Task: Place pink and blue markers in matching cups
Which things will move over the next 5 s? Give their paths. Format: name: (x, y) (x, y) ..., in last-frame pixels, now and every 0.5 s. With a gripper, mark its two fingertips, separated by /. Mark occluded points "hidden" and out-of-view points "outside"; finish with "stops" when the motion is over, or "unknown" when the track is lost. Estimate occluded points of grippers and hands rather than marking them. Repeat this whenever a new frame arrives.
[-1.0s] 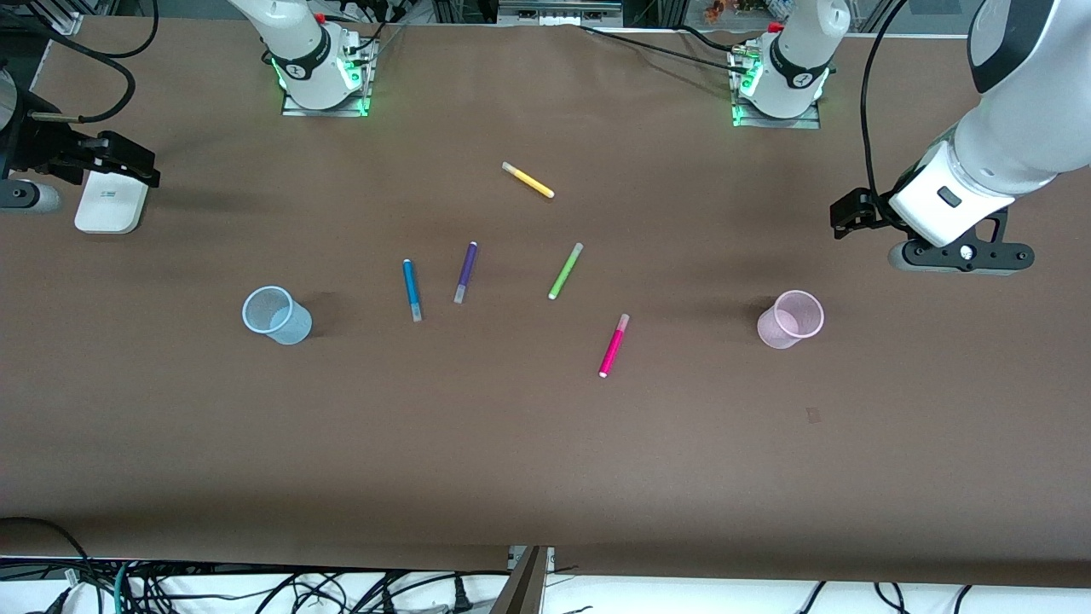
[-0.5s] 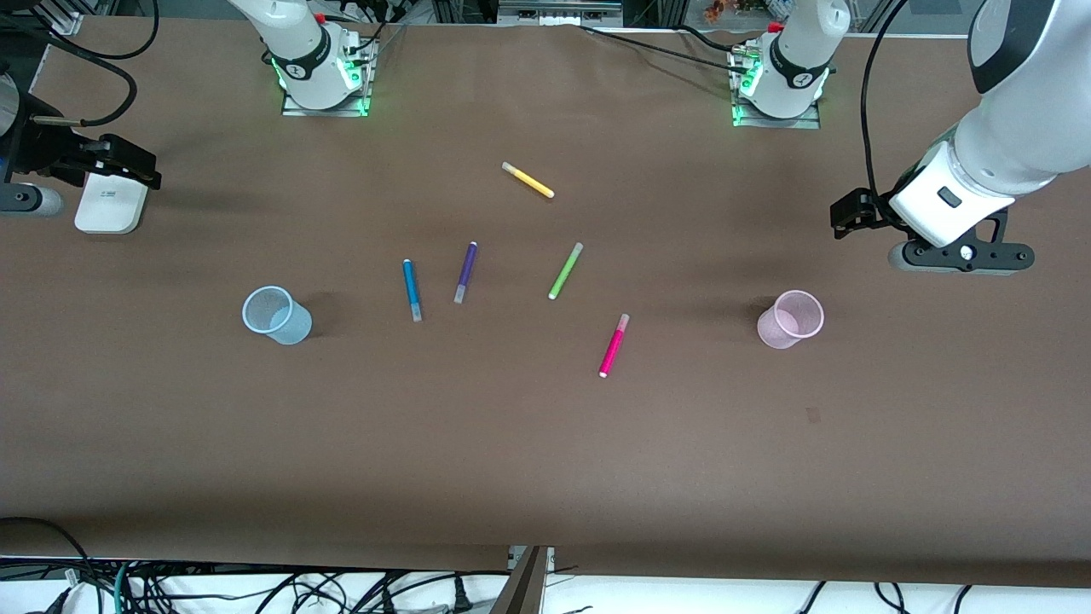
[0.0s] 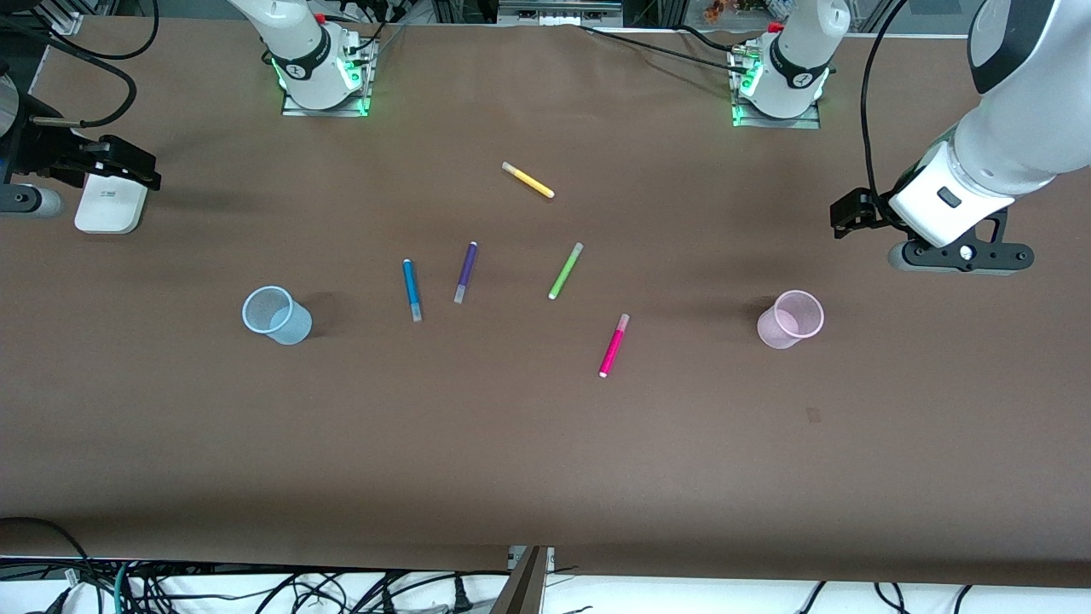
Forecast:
pink marker: (614, 345) (614, 345) (614, 345) (614, 345) (614, 345) (614, 345) (616, 346) (628, 355) (639, 363) (672, 363) (726, 355)
robot's left gripper: (838, 230)/(905, 234) (789, 228)/(850, 235) (733, 265)/(787, 275) (670, 300)/(719, 313) (620, 315)/(665, 330) (609, 329)/(652, 342) (601, 331)/(643, 343) (612, 339)/(633, 344) (620, 346)/(628, 349) (699, 335)/(709, 336) (791, 315)/(801, 319)
robot's right gripper: (84, 181)/(155, 184) (86, 185)/(156, 187) (162, 217)/(227, 213) (275, 270)/(330, 257) (338, 315)/(387, 300) (374, 324)/(418, 308) (385, 322)/(427, 309) (404, 317)/(428, 310) (410, 319)/(418, 316) (387, 337)/(395, 333) (343, 338)/(351, 332)

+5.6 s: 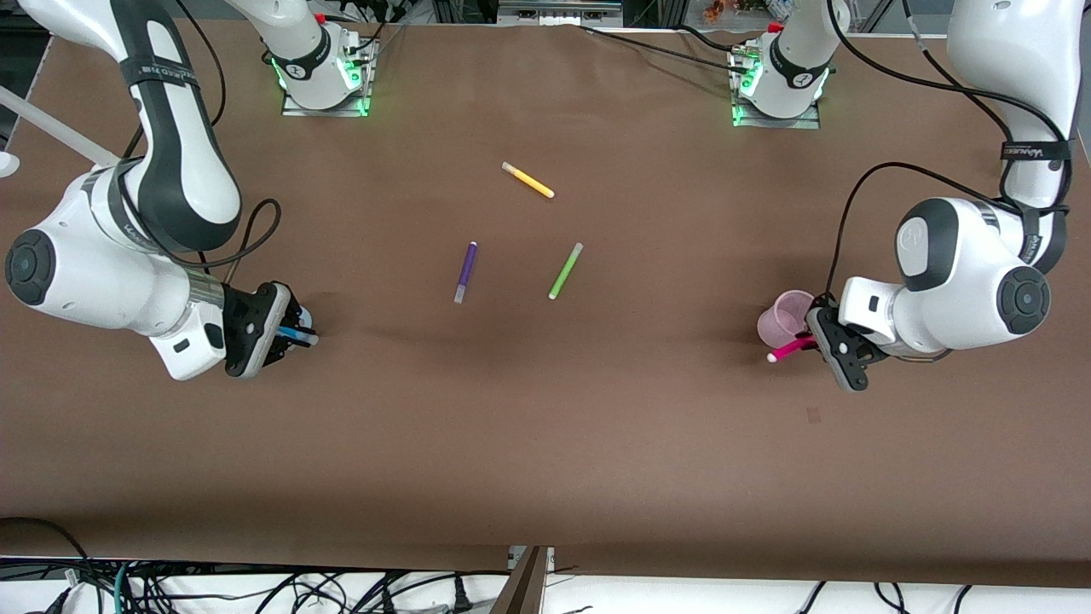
blue marker: (295, 334) (287, 325) (280, 316) stops
pink marker: (793, 346) (791, 330) (789, 316) stops
robot's left gripper: (799, 336)/(803, 345) (782, 315)/(784, 324) (783, 305)/(788, 326) (819, 291)/(838, 341) (872, 253)/(919, 302) (854, 249)/(916, 269) (803, 222)/(868, 229) (844, 225)/(910, 226) (839, 221)/(907, 223) (854, 212)/(922, 211) (859, 203)/(929, 203)
robot's right gripper: (306, 343)/(310, 333) (297, 335)/(298, 326) (295, 319)/(296, 310) (282, 309)/(282, 300) (272, 325)/(278, 292) (218, 327)/(249, 289) (177, 279)/(230, 261) (137, 239)/(198, 230) (107, 197)/(174, 189) (107, 179)/(173, 172) (101, 184)/(167, 179)

